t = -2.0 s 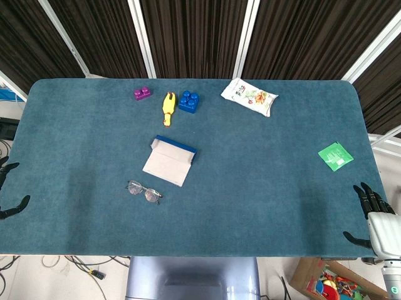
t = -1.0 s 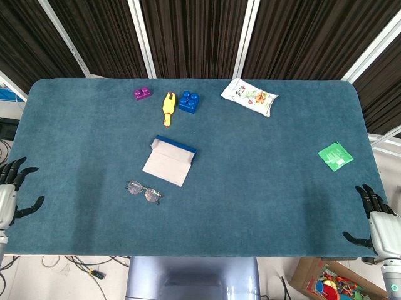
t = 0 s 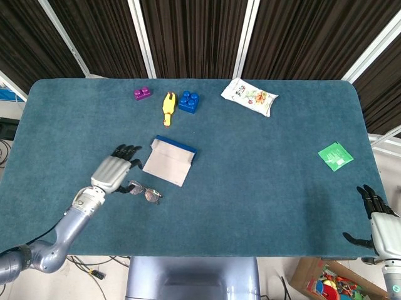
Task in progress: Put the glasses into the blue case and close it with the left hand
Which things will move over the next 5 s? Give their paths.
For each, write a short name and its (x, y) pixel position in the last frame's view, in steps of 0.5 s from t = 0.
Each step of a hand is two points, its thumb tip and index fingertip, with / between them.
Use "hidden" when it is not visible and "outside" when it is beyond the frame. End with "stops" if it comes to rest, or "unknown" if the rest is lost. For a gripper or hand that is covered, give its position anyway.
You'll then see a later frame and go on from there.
wire-rimmed glasses: (144, 192) (144, 192) (144, 192) (144, 192) (145, 192) (145, 191) (145, 191) (144, 188) (148, 180) (160, 167) (169, 156)
left robot hand: (133, 186)/(142, 167) (143, 192)/(150, 181) (141, 190)/(146, 181) (143, 190)/(146, 184) (144, 190)/(147, 186) (145, 189)/(147, 186) (145, 189)/(147, 186) (145, 186)/(147, 183) (148, 179)/(150, 175) (160, 166)/(162, 163) (168, 156)/(170, 152)

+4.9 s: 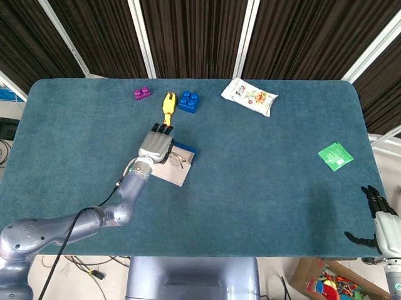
left robot hand: (167, 156)/(170, 152) (171, 157)/(173, 154) (171, 157)/(173, 153) (172, 158)/(174, 152) (170, 161)/(175, 146) (165, 171)/(172, 147) (162, 183)/(170, 156) (164, 180)/(172, 155) (166, 181)/(173, 156) (166, 181)/(174, 156) (168, 178)/(175, 152)
right robot hand: (345, 232)/(362, 187) (346, 232)/(363, 187) (346, 232)/(363, 187) (346, 232)/(363, 187) (347, 233)/(364, 188) (347, 233)/(365, 188) (349, 232)/(368, 187) (350, 232)/(369, 187) stops

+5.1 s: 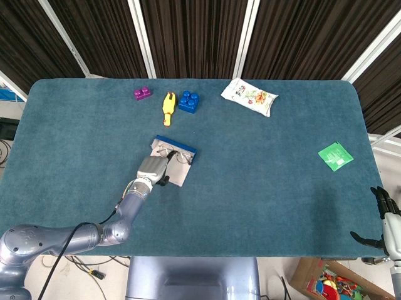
wire-rimmed glasses: (175, 154) (175, 152) (176, 151) (176, 151) (176, 151) (176, 151) (176, 151) (177, 151) (178, 149) (182, 144) (182, 143)
blue glasses case: (170, 161) (170, 161) (170, 161) (170, 161) (170, 161) (170, 161) (170, 161) (171, 160) (172, 159) (178, 150) (179, 148)
left robot hand: (169, 177)/(175, 151) (170, 174)/(177, 149) (171, 172)/(178, 148) (168, 179)/(176, 154) (153, 182)/(164, 151) (152, 182)/(164, 154) (158, 179)/(170, 156) (160, 177)/(172, 157) (161, 176)/(174, 156) (166, 163)/(175, 148) (169, 159)/(174, 147)

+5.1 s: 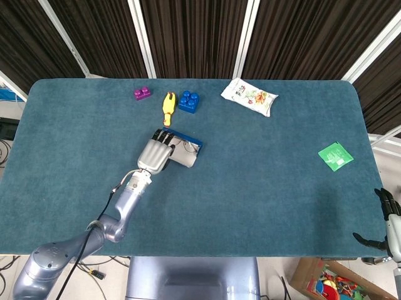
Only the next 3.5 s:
wire-rimmed glasses: (182, 143) (182, 143) (181, 144) (169, 153) (166, 156) (167, 155) (168, 154) hidden
blue glasses case: (179, 148) (178, 148) (176, 148) (166, 154) (165, 155) (168, 154) stops
left robot hand: (169, 159)/(174, 148) (166, 158)/(170, 147) (164, 158)/(168, 148) (151, 161)/(154, 151) (152, 156)/(155, 145) (159, 150)/(164, 137) (164, 147)/(170, 132) (166, 145)/(174, 126)

